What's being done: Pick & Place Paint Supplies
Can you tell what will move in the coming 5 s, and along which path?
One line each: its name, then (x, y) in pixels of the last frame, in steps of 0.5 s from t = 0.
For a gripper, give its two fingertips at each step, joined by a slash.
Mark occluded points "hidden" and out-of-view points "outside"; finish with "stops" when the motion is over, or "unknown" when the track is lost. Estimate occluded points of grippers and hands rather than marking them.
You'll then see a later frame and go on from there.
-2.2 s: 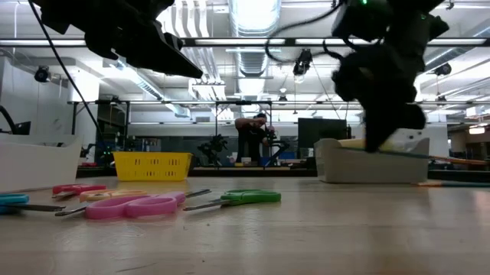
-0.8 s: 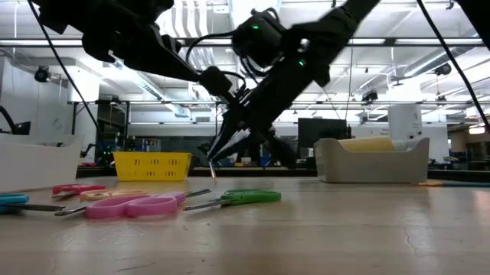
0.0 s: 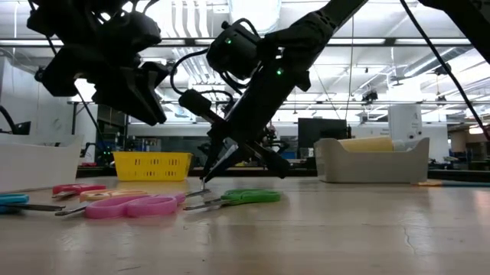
robot's left gripper: (164, 121)/(156, 123) (164, 121)/(156, 123) (164, 121)/(156, 123) (164, 121)/(156, 123) (164, 121)/(156, 123) (164, 121)/(155, 123) (162, 123)/(154, 125) (162, 123)/(154, 125) (162, 123)/(154, 125) (162, 123)/(154, 125) (162, 123)/(166, 115)
robot's right gripper: (202, 178)/(203, 178) (204, 180)/(205, 180) (203, 179)/(207, 182) (196, 175)/(211, 185) (201, 147)/(215, 157) (235, 77)/(245, 87) (298, 32)/(301, 44) (313, 30)/(314, 42) stops

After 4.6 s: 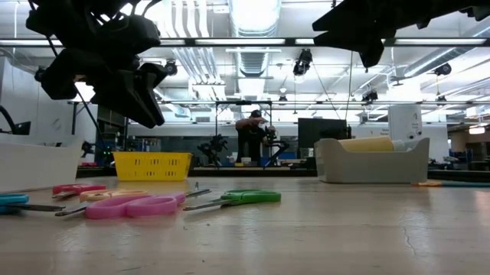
green paintbrush with orange tip: (197, 187) (197, 187) (197, 187) (197, 187) (197, 187) (197, 187) (194, 187) (193, 187) (156, 147) (104, 101) (39, 88)
robot's left gripper: (162, 123)/(154, 125) (163, 118)/(168, 109) (186, 92)/(194, 80) (197, 143)/(211, 138) (191, 169)/(205, 166) (187, 188)/(201, 185) (190, 187)/(192, 187) (193, 186)/(194, 186) (182, 160)/(183, 160) (128, 98)/(129, 98) (65, 85)/(66, 85)

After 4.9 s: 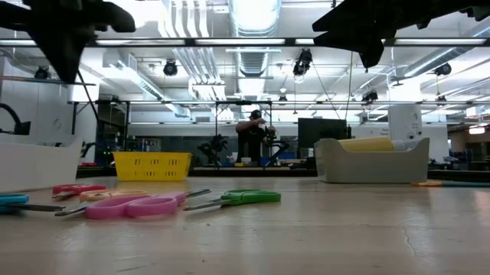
green paintbrush with orange tip: (44, 81) (18, 118) hidden hidden hidden hidden hidden hidden hidden hidden hidden
robot's left gripper: (73, 83)/(74, 83) (20, 117)/(21, 118) outside outside outside/(2, 164) (78, 119)/(85, 119) (169, 81)/(173, 79) (204, 35)/(203, 28) (190, 46)/(188, 40) (190, 48)/(188, 42) (178, 82)/(175, 79)

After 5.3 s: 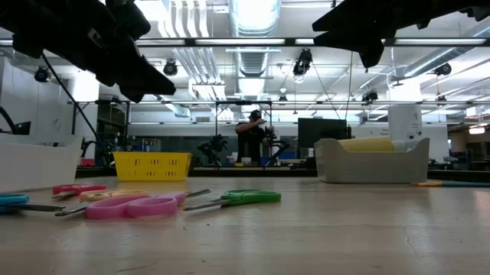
robot's right gripper: (313, 30)/(314, 42) (314, 26)/(314, 41) (413, 82)/(416, 86) (474, 104)/(469, 104) (488, 139)/(487, 136) (431, 154)/(448, 153) (444, 175)/(463, 174) (440, 184)/(457, 184) (425, 182)/(441, 183) (404, 151)/(409, 152) (449, 161)/(444, 160)

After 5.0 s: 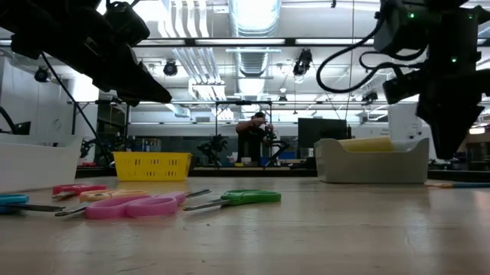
blue paintbrush with orange tip: (475, 186) (475, 186) (475, 186) (474, 186) (472, 186) (457, 176) (415, 148) (350, 109) (269, 69) (247, 71) (226, 74)
robot's right gripper: (447, 159)/(443, 159) (462, 181)/(456, 179) (454, 191)/(451, 188) (453, 191)/(450, 188) (449, 189)/(448, 189) (446, 186)/(446, 186) (409, 157)/(409, 157) (311, 82)/(311, 83) (244, 38)/(244, 39) (224, 47)/(224, 48) (208, 39)/(209, 39)

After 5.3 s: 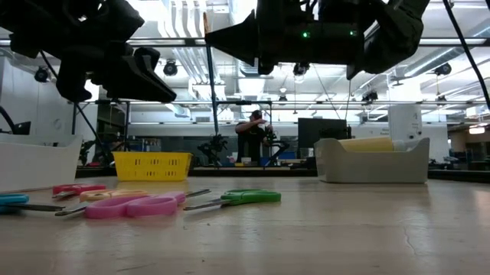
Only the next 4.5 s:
blue paintbrush with orange tip: (211, 76) (211, 76) (211, 76) (210, 73) (207, 68) (204, 64) (196, 61) (186, 58) (178, 56) (178, 55)
robot's left gripper: (175, 96)/(171, 98) (175, 97)/(171, 99) (177, 96)/(174, 98) (179, 95)/(172, 100) (179, 96)/(171, 101) (179, 96)/(173, 96) (187, 79)/(184, 70) (186, 81)/(184, 73) (187, 79)/(184, 71) (186, 76)/(185, 75)
robot's right gripper: (206, 38)/(206, 38) (206, 38)/(206, 39) (206, 38)/(206, 39) (206, 38)/(206, 39) (206, 38)/(206, 38) (203, 31)/(204, 32) (180, 32)/(181, 33) (173, 21)/(174, 22) (176, 20)/(177, 21) (176, 17)/(177, 18)

